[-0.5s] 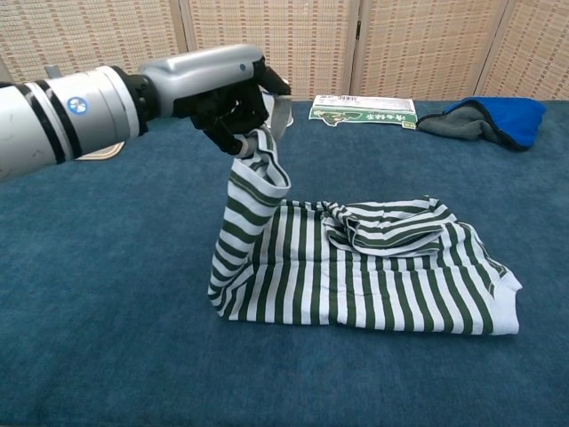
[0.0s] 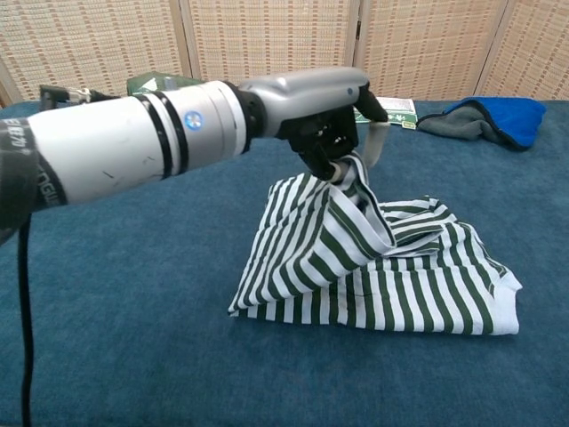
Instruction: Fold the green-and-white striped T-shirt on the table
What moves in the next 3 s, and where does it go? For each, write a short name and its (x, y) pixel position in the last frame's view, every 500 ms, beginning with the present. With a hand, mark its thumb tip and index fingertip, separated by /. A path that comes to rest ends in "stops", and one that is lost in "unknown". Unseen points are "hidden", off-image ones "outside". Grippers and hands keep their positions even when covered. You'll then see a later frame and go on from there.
green-and-white striped T-shirt: (369, 258) (381, 261) (392, 264) (392, 270) stops
five-fingered robot hand: (347, 171)/(367, 166) (395, 188)/(412, 182) (438, 206)/(451, 198) (440, 223)/(486, 138) (372, 187)/(407, 88) (242, 162)/(268, 70) (95, 172)/(118, 77)

